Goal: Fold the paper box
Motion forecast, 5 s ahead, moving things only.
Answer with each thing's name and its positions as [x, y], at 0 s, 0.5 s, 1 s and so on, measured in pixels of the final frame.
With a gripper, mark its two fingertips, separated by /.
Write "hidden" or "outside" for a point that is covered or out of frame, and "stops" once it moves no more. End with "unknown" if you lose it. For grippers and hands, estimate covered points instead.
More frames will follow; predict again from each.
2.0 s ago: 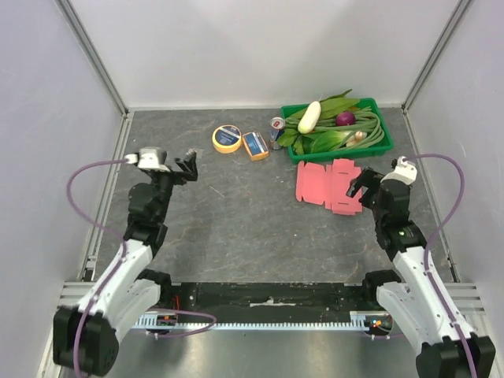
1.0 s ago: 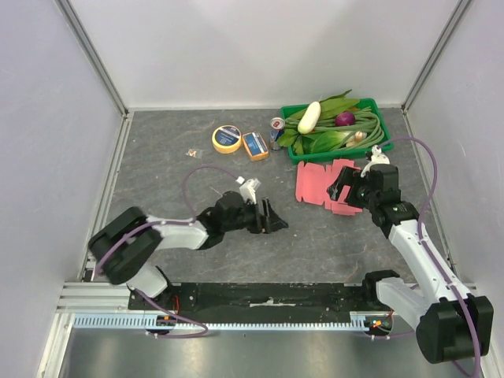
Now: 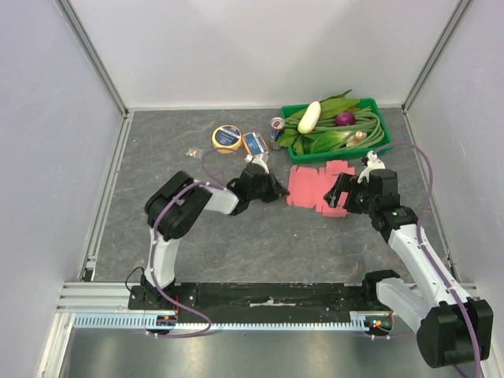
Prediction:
pink paper box: [320, 188] [276, 213] [259, 225] [257, 227] [258, 228] [262, 231] [265, 230] [263, 239] [261, 239] [259, 239] [256, 241]
robot's left gripper: [289, 194]/[289, 194] [242, 218]/[242, 218] [216, 240]/[227, 236] [230, 211]/[247, 211] [258, 190]/[269, 192] [268, 200]/[268, 200] [262, 192]/[262, 192] [256, 201]/[256, 201] [252, 198]/[252, 198] [250, 199]/[250, 199] [240, 187]/[247, 191]
robot's right gripper: [325, 197]/[347, 201] [302, 215]/[324, 215] [286, 225]/[305, 223] [285, 227]/[301, 224] [283, 229]/[297, 225] [283, 230]/[297, 226] [285, 216]/[298, 213] [277, 211]/[284, 202] [279, 215]/[279, 209] [276, 217]/[276, 212] [275, 220]/[275, 220]

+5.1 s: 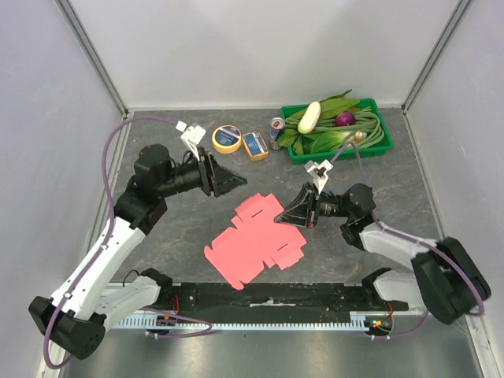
robot's left gripper: [240, 176]/[247, 180] [258, 179]/[260, 180] [263, 194]/[265, 196] [260, 201]/[262, 205] [262, 205]/[263, 210] [259, 202]/[260, 205] [222, 191]/[229, 195] [229, 207]/[233, 210] [229, 210]/[232, 213] [229, 212]/[234, 217] [229, 213]/[233, 218]
robot's right gripper: [274, 218]/[274, 218] [269, 222]/[269, 222] [267, 222]/[267, 222] [267, 221]/[267, 221] [265, 223]/[265, 223] [263, 221]/[263, 221] [263, 221]/[263, 221] [265, 212]/[265, 212] [268, 208]/[268, 208] stops

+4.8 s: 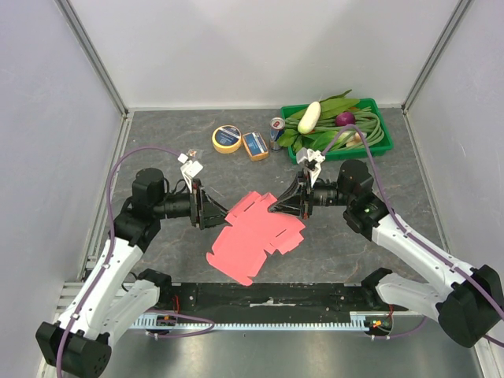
pink paper box: [254, 236] [254, 236] [252, 232] [250, 226] [259, 227] [265, 240] [265, 241] [264, 243] [263, 242] [266, 229] [269, 224]
robot's left gripper: [230, 213]/[234, 219] [229, 213]/[233, 218] [228, 207]/[232, 212] [231, 213]/[234, 215] [220, 202]/[229, 204] [245, 210]/[250, 211] [248, 202]/[254, 204] [249, 211]/[253, 213] [251, 210]/[251, 210] [241, 205]/[241, 205] [242, 203]/[242, 203]
robot's right gripper: [269, 207]/[269, 207] [269, 207]/[269, 207] [269, 204]/[269, 204] [267, 204]/[267, 204] [268, 206]/[268, 206] [269, 215]/[269, 215] [266, 217]/[266, 217] [265, 219]/[265, 219] [264, 219]/[266, 216] [274, 196]/[291, 195] [264, 190]/[275, 201]

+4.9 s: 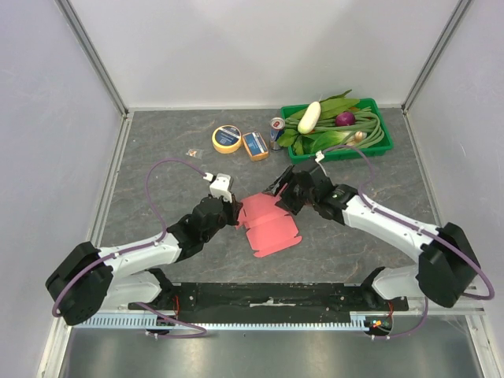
pink paper box: [269, 224] [269, 223] [269, 224] [269, 226] [271, 228] [276, 231] [271, 218] [266, 212] stops
robot's left gripper: [241, 203]/[241, 203] [242, 204]/[242, 204] [242, 205]/[242, 205] [243, 205]/[243, 205] [241, 206]/[244, 208] [230, 211]/[243, 214] [219, 215]/[232, 215] [230, 210]/[238, 211] [235, 209]/[241, 210] [231, 210]/[241, 212] [223, 217]/[230, 217]
robot's right gripper: [265, 191]/[277, 202] [264, 187]/[272, 197] [261, 191]/[266, 199] [262, 193]/[265, 199] [264, 199]/[264, 199] [267, 209]/[267, 209] [263, 195]/[263, 195] stops

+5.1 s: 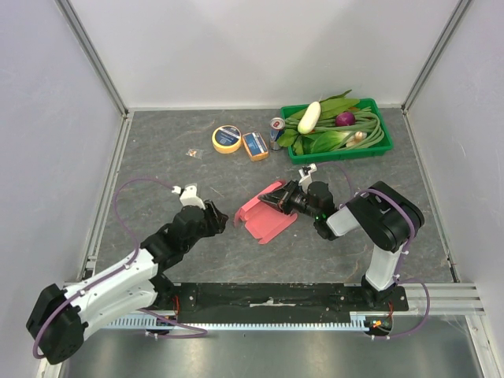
robot's left gripper: [216, 218]/[226, 216] [229, 215]/[234, 214] [243, 216]/[247, 216] [244, 217]/[251, 217] [247, 217]/[253, 218] [245, 211]/[252, 211] [245, 206]/[254, 207] [246, 205]/[252, 206] [247, 200]/[256, 202] [234, 215]/[243, 217] [236, 209]/[244, 210]

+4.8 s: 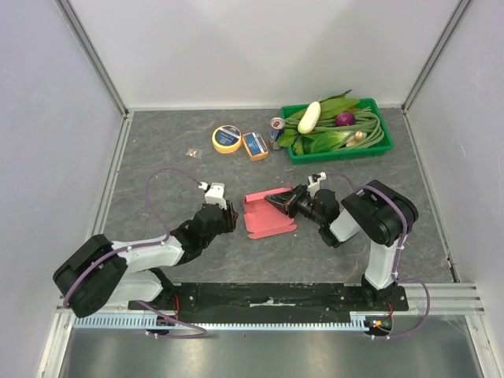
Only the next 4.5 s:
pink paper box: [269, 213] [269, 212] [270, 203] [269, 201] [265, 209] [264, 212] [264, 213] stops
robot's left gripper: [229, 212]/[237, 214] [244, 203]/[248, 204] [246, 198]/[247, 198] [245, 192]/[245, 192] [242, 200]/[242, 200] [243, 200]/[243, 200] [244, 201]/[244, 201] [245, 198]/[245, 198] [234, 212]/[243, 211] [223, 209]/[240, 209]

